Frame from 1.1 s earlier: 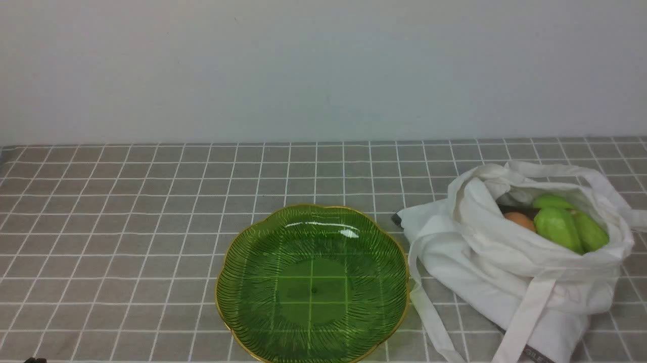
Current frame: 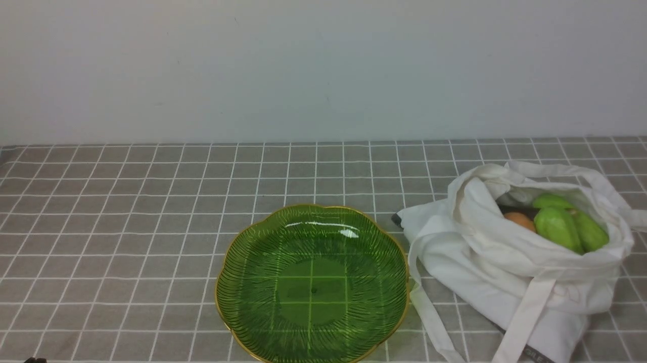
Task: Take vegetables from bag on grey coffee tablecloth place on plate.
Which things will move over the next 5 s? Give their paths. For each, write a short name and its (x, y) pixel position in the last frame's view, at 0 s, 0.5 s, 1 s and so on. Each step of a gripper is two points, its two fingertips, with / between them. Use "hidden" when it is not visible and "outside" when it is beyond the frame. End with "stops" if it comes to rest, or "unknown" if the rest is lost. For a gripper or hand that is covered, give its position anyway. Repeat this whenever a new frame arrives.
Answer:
green ridged gourd: (558, 231) (558, 231) (558, 231) (558, 231) (562, 220) (566, 208) (481, 228) (318, 276) (330, 272) (343, 259) (344, 260)
robot's right gripper: outside outside outside (634, 168)/(634, 168) (546, 202)/(570, 200) (544, 221)/(574, 216) (477, 96)/(507, 95) (297, 247)/(321, 231) (299, 224)/(341, 201) outside outside

